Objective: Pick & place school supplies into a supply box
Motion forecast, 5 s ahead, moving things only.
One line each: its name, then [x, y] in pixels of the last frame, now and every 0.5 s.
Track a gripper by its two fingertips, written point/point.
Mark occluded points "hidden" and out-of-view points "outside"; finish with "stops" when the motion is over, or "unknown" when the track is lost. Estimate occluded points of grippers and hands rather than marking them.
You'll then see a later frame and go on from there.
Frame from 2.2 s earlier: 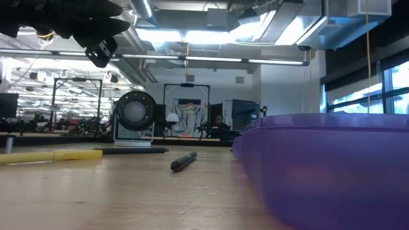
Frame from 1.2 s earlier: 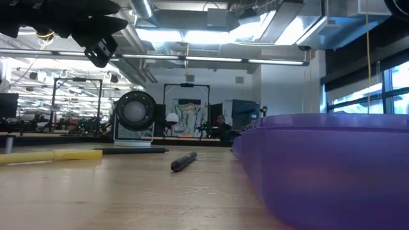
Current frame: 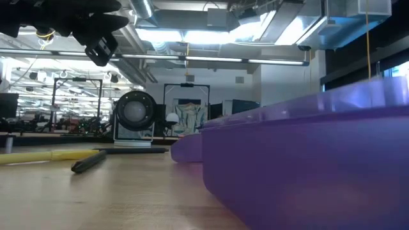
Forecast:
yellow pen: [44, 156] [44, 156] [44, 156] [44, 156] [44, 156] [44, 156] [44, 156] [44, 156] [49, 156] [92, 105] [145, 40]
black pen with white logo: [89, 162] [89, 162] [89, 162] [89, 162] [89, 162] [89, 162] [89, 162] [89, 162] [105, 162] [125, 162] [146, 163]
robot's left gripper: [127, 19]/[121, 9] [128, 17]/[122, 7] [130, 19]/[125, 10] [133, 22]/[126, 10] outside [165, 18]/[158, 6] [99, 92]/[99, 86] [84, 132]/[86, 131] [69, 162]/[71, 163] [69, 164]/[69, 164] [127, 103]/[128, 101]
robot's right gripper: outside outside outside outside outside outside outside outside/[395, 65] stops

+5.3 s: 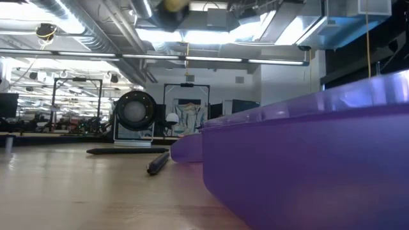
yellow pen: [176, 2] [269, 9] hidden hidden hidden hidden hidden hidden hidden hidden hidden
robot's left gripper: outside outside [377, 83]/[382, 78] [366, 124]/[380, 115] [357, 48]/[381, 11] outside outside [206, 30]/[205, 18] [199, 49]/[198, 38] [199, 48]/[198, 38] [193, 56]/[193, 46]
robot's right gripper: outside/[393, 65] outside/[393, 65] outside/[393, 68] outside/[393, 68] outside/[394, 67] [385, 45]/[369, 62] [314, 73]/[312, 83] [282, 128]/[283, 129] [281, 157]/[283, 154] [282, 156]/[282, 155] [296, 113]/[295, 114]

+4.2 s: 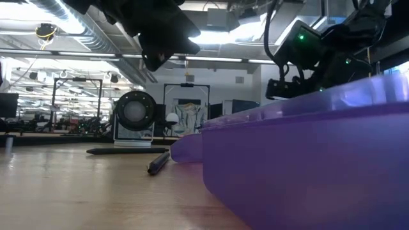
robot's left gripper: [199, 48]/[198, 38] [199, 49]/[198, 38] [182, 74]/[182, 66] [186, 72]/[188, 64] [187, 72]/[188, 64] [191, 78]/[194, 68] [169, 114]/[170, 104] [169, 112]/[174, 102] [147, 114]/[159, 110] [156, 144]/[169, 142] [152, 163]/[166, 163]
robot's right gripper: [281, 157]/[282, 155] [285, 149]/[285, 148] [348, 77]/[344, 80] outside outside outside outside/[384, 70] outside/[382, 75] outside/[382, 78] outside/[385, 85] outside/[385, 88]

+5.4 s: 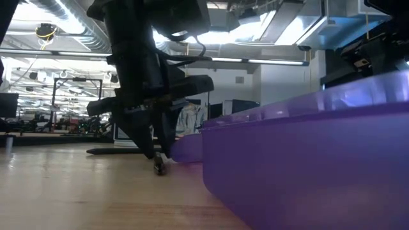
black pen with white logo: [158, 164] [162, 164] [134, 164] [74, 160] [79, 158] hidden hidden [342, 31] hidden hidden hidden
robot's left gripper: [154, 160]/[168, 159] [154, 162]/[169, 160] [147, 164]/[154, 163] [118, 168]/[119, 168] [122, 166]/[122, 166] [152, 124]/[153, 124] outside [387, 26]/[391, 22] [372, 86]/[375, 83] [362, 67]/[379, 46] [194, 72]/[199, 70]
robot's right gripper: outside/[386, 89] outside/[388, 92] outside/[389, 94] outside/[389, 94] outside/[389, 94] outside/[390, 97] outside/[402, 112] outside/[405, 116] outside/[405, 116] outside outside

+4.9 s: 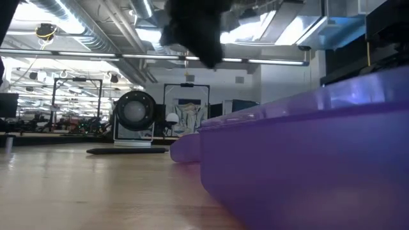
black pen: [128, 151] [128, 151] [128, 151] [128, 151] [128, 151] [128, 151] [132, 148] [135, 145] [180, 105] [252, 41] hidden
robot's left gripper: [214, 67]/[219, 63] [183, 82]/[187, 82] [181, 83]/[190, 84] [155, 123]/[165, 126] [150, 149]/[161, 151] [151, 152]/[159, 154] [154, 153]/[159, 154] [157, 152]/[158, 152] [200, 112]/[201, 112] outside [389, 20]/[396, 12]

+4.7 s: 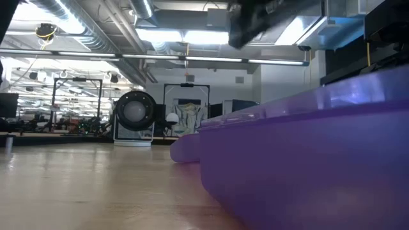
purple plastic supply box: [305, 155] [305, 155] [281, 137] [240, 105] [212, 164] [204, 165] stops
black pen: [281, 15] hidden hidden hidden [208, 111] [212, 108] hidden hidden hidden hidden hidden
robot's left gripper: outside [384, 64]/[390, 58] [314, 141]/[318, 137] [286, 146]/[289, 142] [257, 134]/[259, 130] [271, 109]/[273, 104] [269, 112]/[273, 101] [235, 27]/[236, 17] [188, 19]/[186, 10] [149, 43]/[146, 36] [145, 24]/[142, 18]
robot's right gripper: outside outside outside outside outside outside outside [372, 76]/[361, 84] [313, 74]/[318, 79] [295, 97]/[307, 99] [293, 106]/[305, 108]

